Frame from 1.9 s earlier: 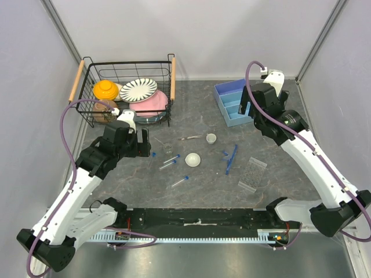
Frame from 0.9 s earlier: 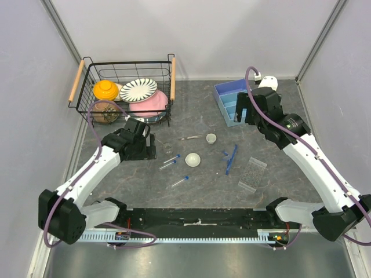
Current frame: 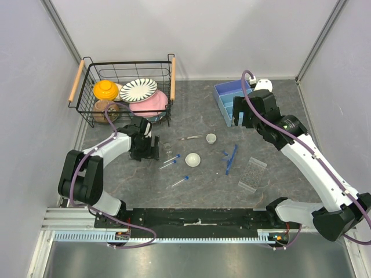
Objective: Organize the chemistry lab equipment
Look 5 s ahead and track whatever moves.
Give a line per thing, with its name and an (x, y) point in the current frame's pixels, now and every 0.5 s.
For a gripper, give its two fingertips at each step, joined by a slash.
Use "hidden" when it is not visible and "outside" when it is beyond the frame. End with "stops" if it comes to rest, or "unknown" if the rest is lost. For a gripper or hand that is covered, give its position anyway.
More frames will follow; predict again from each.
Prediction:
blue-capped test tube: (151, 161) hidden hidden hidden (154, 129) (178, 150) (193, 161) (198, 161) (200, 161) (201, 160) hidden
robot's left gripper: (141, 160)/(158, 159) (142, 161)/(153, 160) (144, 161)/(148, 160) (145, 160)/(145, 160) (154, 130)/(154, 130) (179, 150)/(180, 150) (196, 164)/(196, 164) (200, 161)/(200, 161) (202, 160)/(202, 161) (200, 153)/(205, 163) (178, 135)/(193, 148)
robot's right gripper: (235, 116)/(257, 116) (233, 119)/(255, 118) (234, 118)/(255, 118) (234, 119)/(255, 118) (220, 123)/(239, 119) (203, 146)/(214, 139) (203, 152)/(210, 147) (203, 155)/(208, 152) (203, 154)/(205, 152) (204, 153)/(204, 153) (234, 128)/(234, 128)

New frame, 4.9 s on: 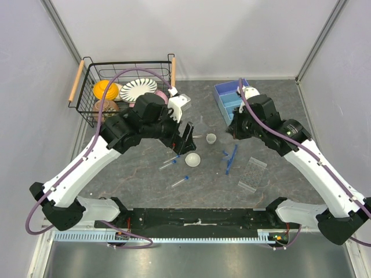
robot's left gripper: (181, 134)/(195, 147) (163, 151)/(178, 163) (166, 152)/(181, 163) stops
robot's right gripper: (229, 129)/(229, 129) (265, 142)/(265, 142) (261, 147)/(261, 147) (257, 148)/(257, 148) (258, 152)/(258, 152) (258, 154)/(258, 154) (256, 156)/(256, 156) (254, 156)/(254, 156) (253, 158)/(253, 158) (251, 158)/(255, 160) (246, 146)/(257, 149)

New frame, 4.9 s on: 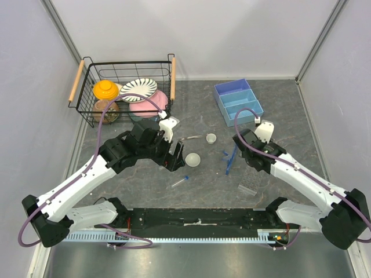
blue-capped test tube: hidden hidden hidden hidden (172, 159) (171, 159) hidden hidden (196, 174) (201, 175) (204, 174)
robot's left gripper: (169, 153)/(184, 163) (163, 161)/(179, 169) (159, 167)/(174, 172) (158, 166)/(172, 169) (160, 164)/(169, 166) (163, 169)/(167, 170) (166, 172)/(166, 172) (185, 169)/(185, 169) (191, 180)/(191, 180) (197, 181)/(197, 181) (201, 179)/(201, 179)
robot's right gripper: (247, 151)/(258, 154) (241, 132)/(254, 133) (242, 136)/(255, 136) (241, 136)/(254, 136) (240, 136)/(253, 136) (240, 137)/(253, 136) (243, 138)/(255, 138) (233, 140)/(246, 138) (210, 162)/(215, 157) (209, 169)/(212, 166) (208, 170)/(209, 169)

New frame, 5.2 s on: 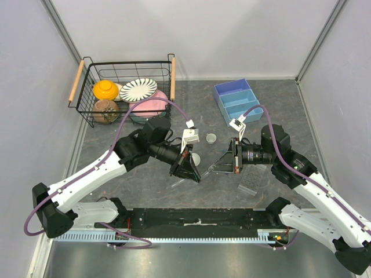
blue-capped test tube: (205, 173) (208, 168) hidden hidden hidden hidden hidden hidden hidden hidden (249, 170)
robot's left gripper: (200, 180)/(200, 180) (194, 159)/(201, 174) (171, 151)/(185, 165) (169, 160)/(183, 173) (169, 160)/(183, 172) (170, 159)/(184, 172) (170, 159)/(184, 172) (170, 160)/(184, 172) (171, 160)/(185, 172) (171, 160)/(185, 172) (169, 157)/(184, 169)
robot's right gripper: (209, 169)/(209, 169) (213, 162)/(213, 162) (249, 150)/(249, 150) (254, 162)/(254, 162) (255, 162)/(255, 162) (253, 162)/(253, 162) (252, 162)/(252, 162) (252, 163)/(252, 163) (250, 164)/(251, 164) (248, 163)/(253, 165) (244, 151)/(251, 153)

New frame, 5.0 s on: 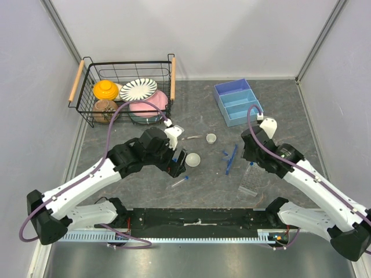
robot's left gripper: (169, 158)/(184, 169) (167, 165)/(180, 173) (169, 157)/(183, 165) (165, 154)/(179, 161) (166, 152)/(180, 159) (166, 149)/(180, 156) (165, 151)/(179, 158) (165, 153)/(179, 160) (163, 158)/(177, 164) (162, 161)/(176, 166) (161, 158)/(175, 167)
robot's right gripper: (244, 151)/(251, 152) (245, 138)/(253, 138) (245, 140)/(254, 139) (245, 139)/(254, 139) (245, 139)/(254, 139) (244, 139)/(253, 139) (245, 140)/(253, 140) (245, 141)/(253, 141) (245, 142)/(253, 141) stops

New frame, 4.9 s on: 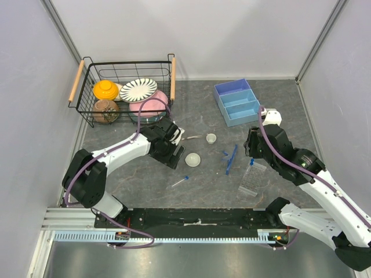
blue-capped test tube: hidden (167, 165) hidden (168, 163) (173, 166) (179, 169) (184, 172) stops
robot's left gripper: (160, 160)/(174, 168) (163, 156)/(174, 167) (161, 162)/(172, 173) (165, 164)/(170, 169) (168, 163)/(168, 163) (187, 151)/(187, 151) (185, 172)/(185, 172) stops
robot's right gripper: (245, 144)/(252, 144) (246, 144)/(253, 144) (246, 144)/(253, 144) (246, 145)/(253, 145) (245, 146)/(252, 145) (217, 156)/(223, 152) (201, 166)/(204, 163) (191, 171)/(194, 168) (187, 171)/(190, 168) (185, 170)/(187, 167) (184, 169)/(185, 167)

